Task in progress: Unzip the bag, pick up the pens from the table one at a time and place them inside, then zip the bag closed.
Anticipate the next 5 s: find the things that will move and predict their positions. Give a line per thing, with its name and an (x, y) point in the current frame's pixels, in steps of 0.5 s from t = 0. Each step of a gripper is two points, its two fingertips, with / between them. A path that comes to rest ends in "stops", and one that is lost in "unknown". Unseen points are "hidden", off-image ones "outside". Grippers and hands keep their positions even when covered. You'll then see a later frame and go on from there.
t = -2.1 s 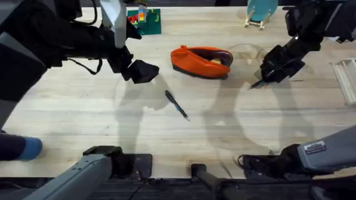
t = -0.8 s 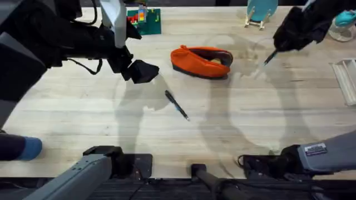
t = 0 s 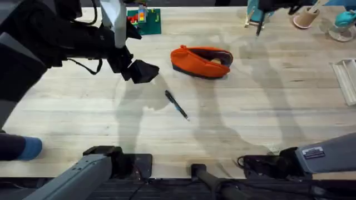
black pen with green end: (264, 13) (241, 20) (223, 28) (220, 39) (217, 46) (214, 50) (211, 54) (208, 58) (208, 61) stops
robot's right gripper: (266, 8)/(266, 8) (228, 10)/(228, 10) (219, 26)/(220, 26) (216, 34)/(216, 34) (213, 43)/(213, 42) (209, 51)/(209, 51) (205, 56)/(205, 56) (205, 59)/(205, 56) (204, 68)/(205, 49) (203, 67)/(206, 48) (204, 52)/(213, 32)

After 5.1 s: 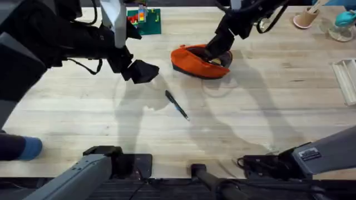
robot's left gripper: (142, 38)/(158, 65) (142, 38)/(158, 65) (143, 38)/(158, 64) (128, 31)/(145, 59) (120, 44)/(135, 74) (121, 50)/(133, 77) stops
robot's right gripper: (204, 51)/(214, 32) (202, 42)/(218, 25) (191, 46)/(209, 30) (181, 48)/(203, 38) (174, 59)/(201, 46) (169, 87)/(192, 71) (163, 104)/(186, 89) (161, 106)/(185, 94) (162, 109)/(186, 100) (164, 109)/(187, 102) (173, 109)/(176, 108)

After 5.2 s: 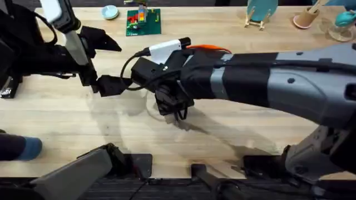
black pen with blue accent: (176, 106) (179, 96) (181, 85) (195, 64) (212, 41) (212, 41) (211, 48) (210, 55) (209, 63) stops
robot's right gripper: (175, 108)/(175, 108) (178, 108)/(178, 108) (185, 95)/(185, 95) (192, 55)/(192, 55) (212, 40)/(212, 40) (213, 42)/(213, 42) (211, 49)/(211, 49) (209, 57)/(209, 57) (208, 63)/(208, 60) (209, 73)/(208, 51) (209, 69)/(211, 45)

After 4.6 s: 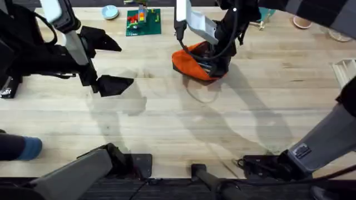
robot's left gripper: (122, 51)/(133, 77) (121, 49)/(132, 75) (119, 41)/(131, 70) (127, 31)/(137, 60) (139, 36)/(147, 61) stops
robot's right gripper: (209, 73)/(208, 51) (210, 68)/(213, 44) (211, 64)/(219, 40) (207, 57)/(221, 36) (202, 29)/(224, 9) (189, 6)/outside outside (180, 6)/(208, 7) (175, 27)/(200, 29) (171, 42)/(195, 44) (170, 49)/(193, 51)

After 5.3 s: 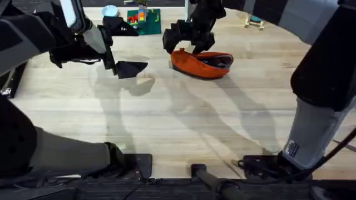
robot's right gripper: (171, 51)/(192, 53) (175, 51)/(188, 52) (176, 51)/(185, 52) (177, 50)/(183, 51) (178, 50)/(184, 51) (177, 47)/(182, 48) (179, 47)/(179, 47) (179, 45)/(179, 45) stops

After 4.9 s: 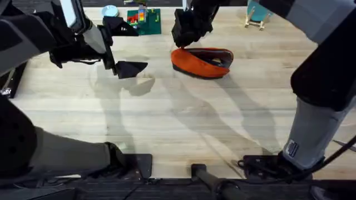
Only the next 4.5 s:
robot's left gripper: (139, 35)/(147, 61) (139, 35)/(147, 61) (146, 35)/(153, 61) (161, 38)/(164, 64) (175, 40)/(177, 64) (179, 40)/(182, 63) (181, 44)/(183, 61) (181, 51)/(182, 54) stops

